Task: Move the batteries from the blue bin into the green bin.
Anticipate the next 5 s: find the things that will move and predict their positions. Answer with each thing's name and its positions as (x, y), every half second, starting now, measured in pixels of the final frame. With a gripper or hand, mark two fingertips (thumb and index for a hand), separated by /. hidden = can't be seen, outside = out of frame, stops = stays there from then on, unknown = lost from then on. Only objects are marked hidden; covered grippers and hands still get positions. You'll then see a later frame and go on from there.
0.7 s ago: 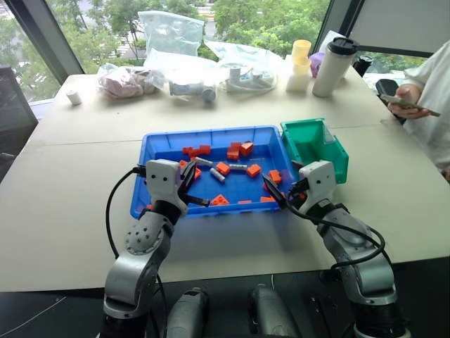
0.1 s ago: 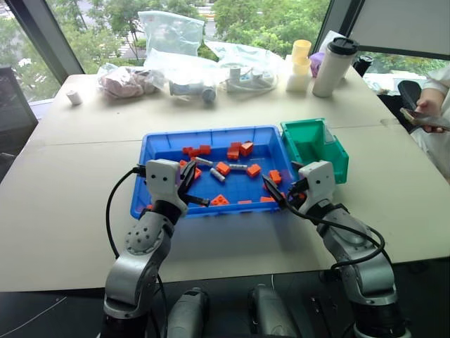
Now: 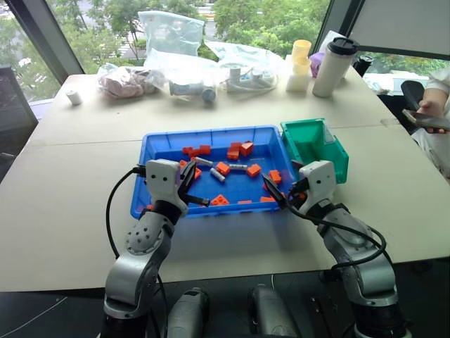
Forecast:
gray cylindrical battery: (204, 161) (202, 162) (199, 162) (198, 162) (195, 163) (227, 142) (287, 118) (299, 154) hidden hidden hidden
left gripper: (195, 161)/(196, 163) (176, 150)/(177, 152) (158, 138)/(158, 141) (147, 148)/(148, 150) (146, 150)/(147, 152) (150, 148)/(150, 150) (159, 145)/(160, 147) (168, 142)/(168, 144) (169, 142)/(170, 144) (166, 144)/(167, 146) (165, 145)/(165, 147)
right gripper: (262, 175)/(291, 161) (245, 168)/(266, 147) (227, 161)/(241, 134) (194, 173)/(201, 147) (191, 171)/(194, 155) (223, 146)/(223, 138) (282, 120)/(282, 113) (292, 123)/(307, 108) (236, 156)/(254, 134) (201, 186)/(213, 162) (205, 187)/(211, 170)
human hand: (420, 104)/(418, 124) (415, 106)/(417, 126) (410, 109)/(415, 128) (407, 112)/(413, 129) (403, 111)/(410, 129) (405, 111)/(411, 129) (403, 108)/(410, 126) (402, 108)/(409, 125) (408, 111)/(414, 130) stops

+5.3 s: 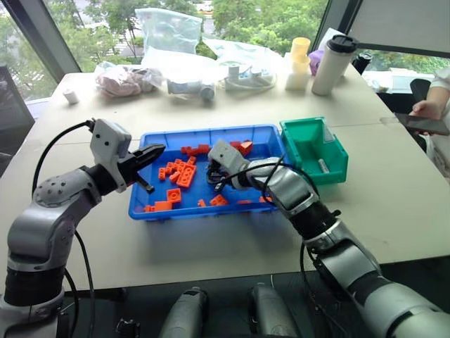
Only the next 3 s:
gray cylindrical battery: (214, 177) (294, 138) (304, 152) (304, 164) hidden hidden (300, 163)
gray cylindrical battery: hidden (234, 166) (235, 166) (238, 166) (236, 166) (241, 154) (326, 120)
left gripper: (165, 145)/(165, 147) (172, 146)/(173, 148) (175, 148)/(175, 150) (178, 152)/(179, 154) (185, 160)/(186, 163) (182, 156)/(183, 159) (186, 154)/(186, 157)
right gripper: (210, 182)/(211, 173) (288, 141)/(288, 134) (270, 132)/(282, 118) (234, 154)/(249, 136) (226, 177)/(237, 155) (238, 158)/(242, 150) (321, 124)/(327, 118)

